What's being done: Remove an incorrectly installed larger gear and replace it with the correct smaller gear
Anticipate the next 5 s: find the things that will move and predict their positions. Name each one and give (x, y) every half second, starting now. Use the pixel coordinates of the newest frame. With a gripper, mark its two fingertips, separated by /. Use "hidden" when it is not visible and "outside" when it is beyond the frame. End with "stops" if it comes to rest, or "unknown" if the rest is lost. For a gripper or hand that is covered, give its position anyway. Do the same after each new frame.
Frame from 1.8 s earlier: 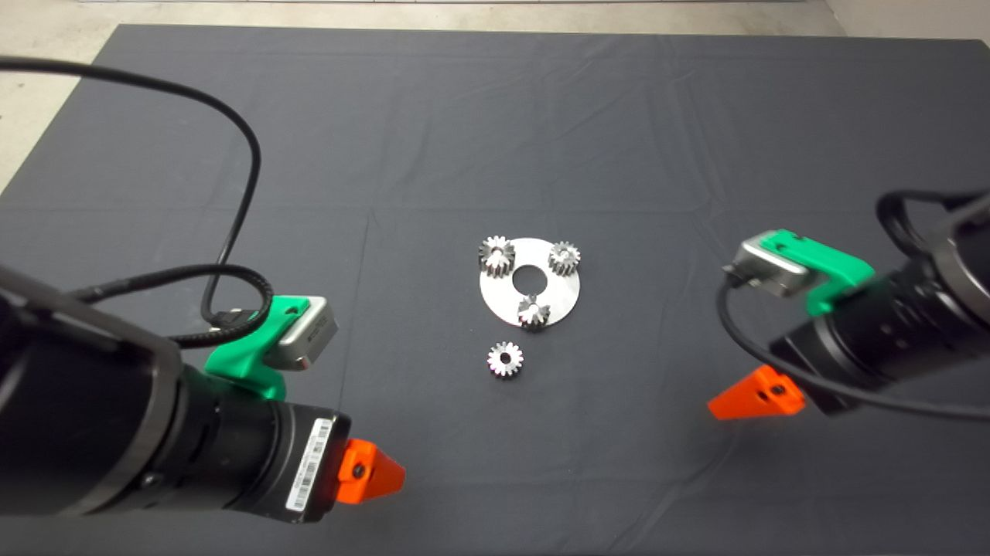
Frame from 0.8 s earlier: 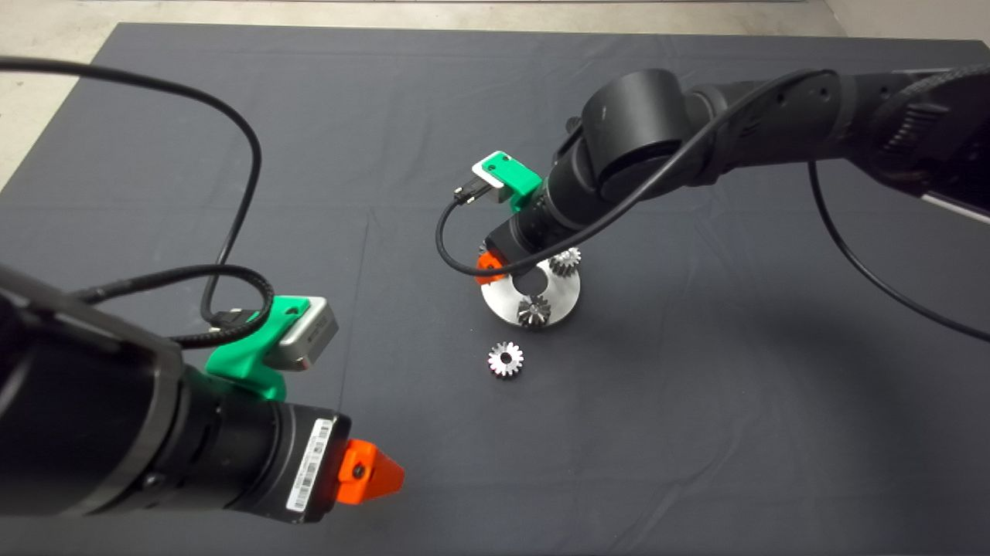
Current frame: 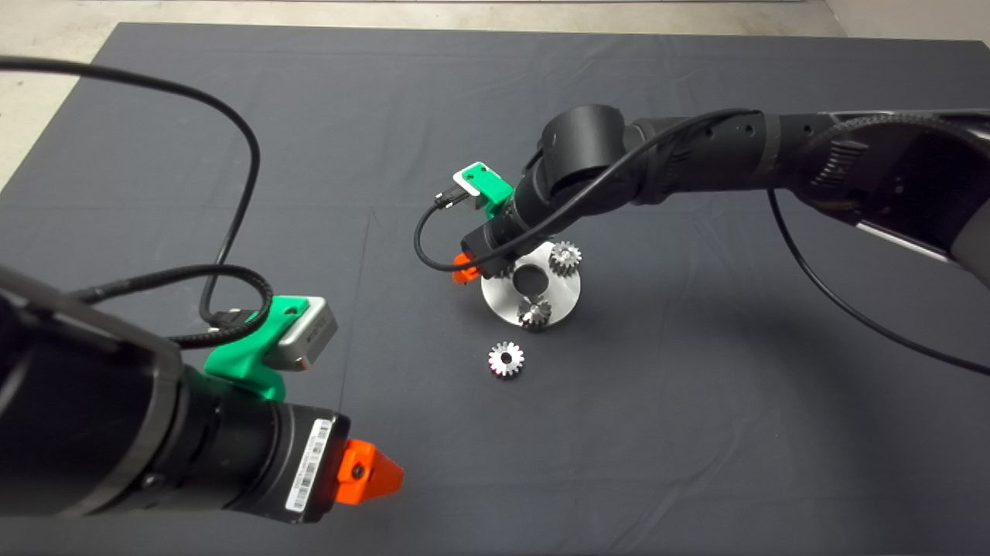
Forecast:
right gripper: (463, 281)/(504, 250) (465, 277)/(509, 244) (463, 273)/(507, 241) (465, 285)/(510, 254) (463, 276)/(506, 244) (467, 276)/(504, 247) (475, 274)/(508, 245) stops

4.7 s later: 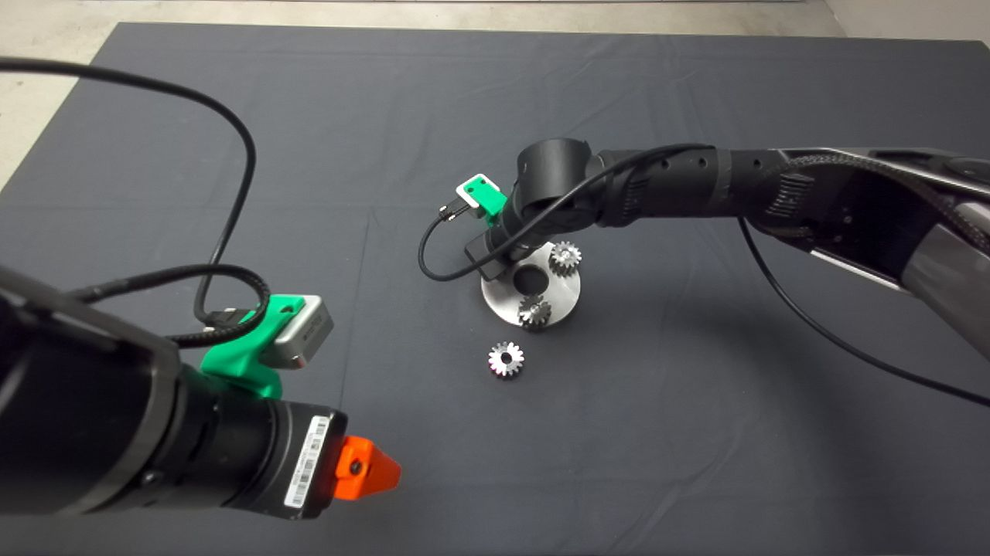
larger silver gear: hidden hidden hidden (552, 229) hidden hidden hidden hidden hidden (713, 306) (713, 306)
left gripper: (401, 474)/(393, 466) (401, 474)/(393, 466) (401, 474)/(393, 466) (406, 479)/(399, 472) (410, 482)/(402, 474) (410, 482)/(402, 474) (410, 482)/(402, 474) (410, 482)/(402, 474) (408, 480)/(400, 472) (436, 460)/(426, 453) (516, 428)/(498, 421)
right gripper: (483, 269)/(512, 244) (481, 277)/(510, 252) (480, 239)/(509, 215) (566, 242)/(595, 221) (682, 277)/(707, 256) (696, 328)/(723, 308) (695, 321)/(724, 301) (694, 315)/(726, 295) (702, 308)/(735, 291) (762, 329)/(780, 317) (849, 407)/(851, 397)

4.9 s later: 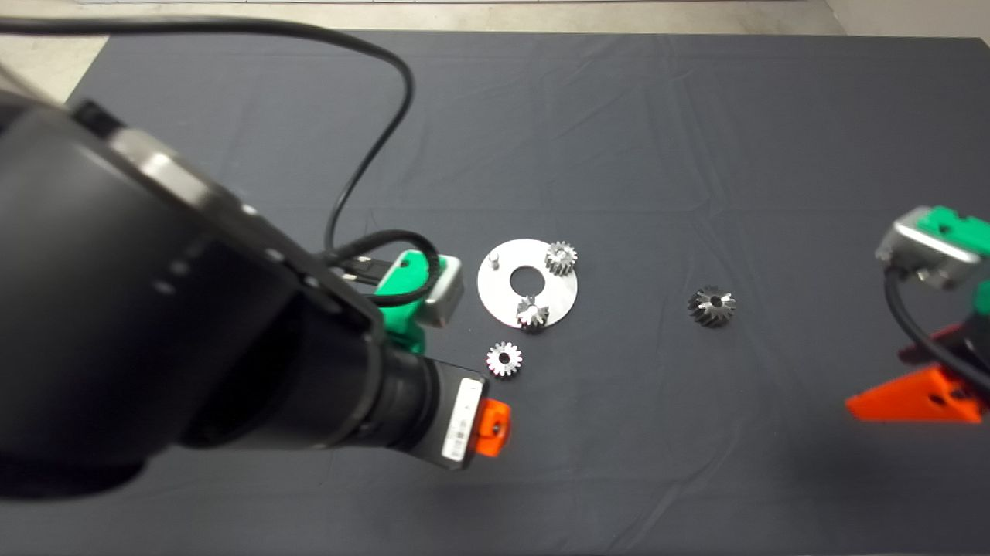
left gripper: (507, 429)/(493, 423) (538, 424)/(510, 417) (569, 418)/(526, 411) (595, 410)/(537, 402) (576, 405)/(515, 381) (541, 386)/(480, 358) (518, 375)/(459, 347) (518, 392)/(459, 362) (560, 406)/(504, 375) stops
right gripper: (848, 408)/(851, 398) (851, 404)/(853, 394) (855, 399)/(855, 390) (859, 395)/(857, 386) stops

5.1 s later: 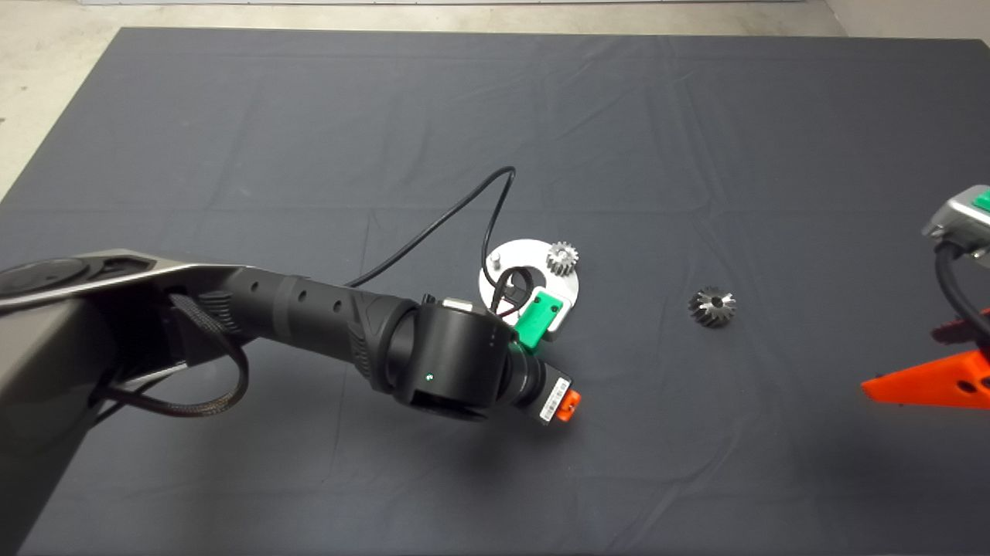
left gripper: (566, 402)/(510, 371) (562, 401)/(507, 370) (551, 398)/(495, 368) (553, 383)/(496, 354) (549, 376)/(494, 349) (538, 382)/(487, 355) (527, 388)/(480, 361) (519, 373)/(488, 356) stops

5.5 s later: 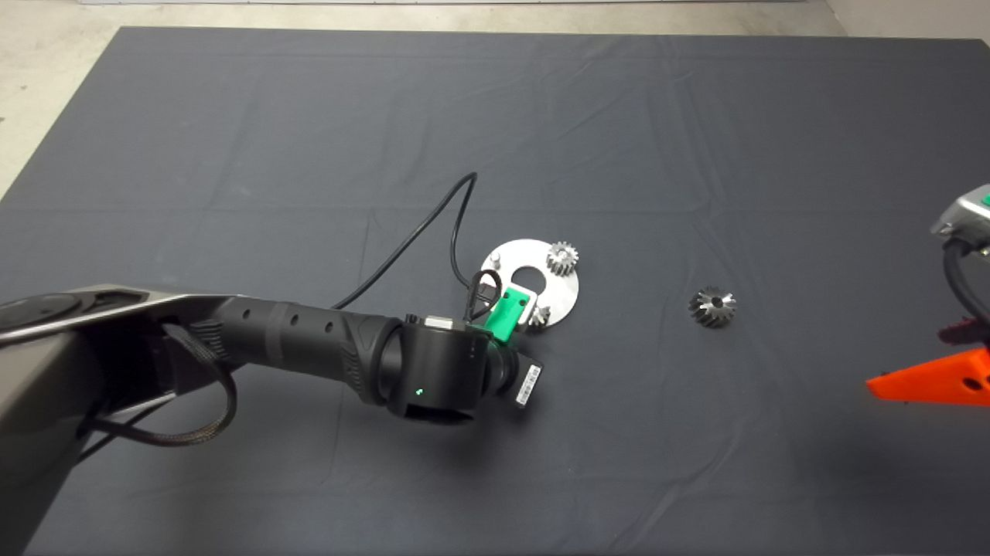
small silver gear: hidden hidden hidden hidden hidden hidden hidden (469, 237) (486, 254) (486, 247) (487, 241)
left gripper: (520, 368)/(490, 352) (523, 375)/(494, 359) (525, 375)/(495, 359) (521, 352)/(490, 336) (512, 319)/(481, 304) (502, 287)/(472, 273) (489, 255)/(460, 241) (484, 243)/(454, 230) (501, 259)/(470, 247) (501, 250)/(470, 241) (503, 244)/(472, 236)

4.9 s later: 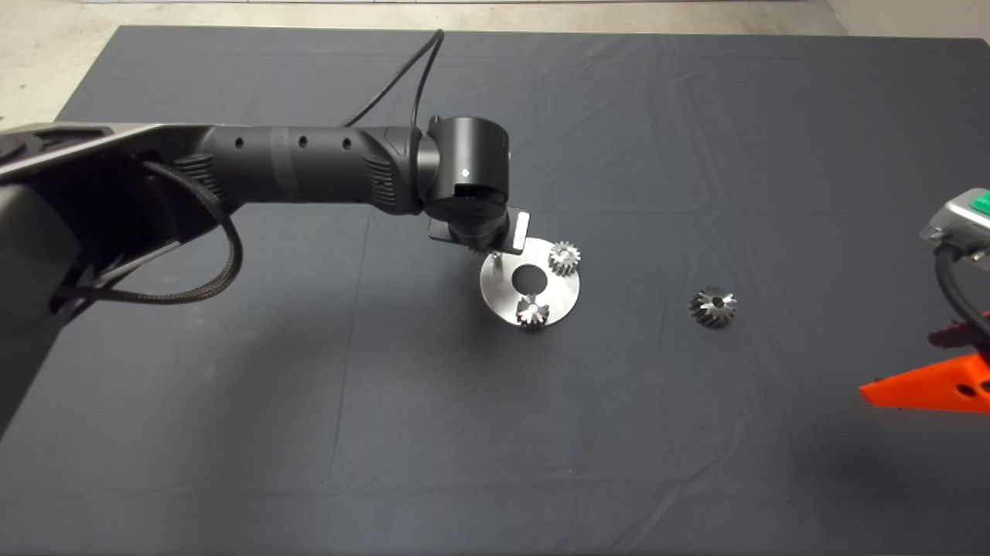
small silver gear: (486, 241) (492, 241) (492, 241) (494, 242) (496, 243) (497, 244) (497, 252) stops
left gripper: (501, 244)/(470, 236) (508, 244)/(477, 236) (508, 244)/(477, 236) (510, 245)/(479, 238) (511, 246)/(480, 239) (512, 247)/(481, 239) (512, 254)/(481, 246) stops

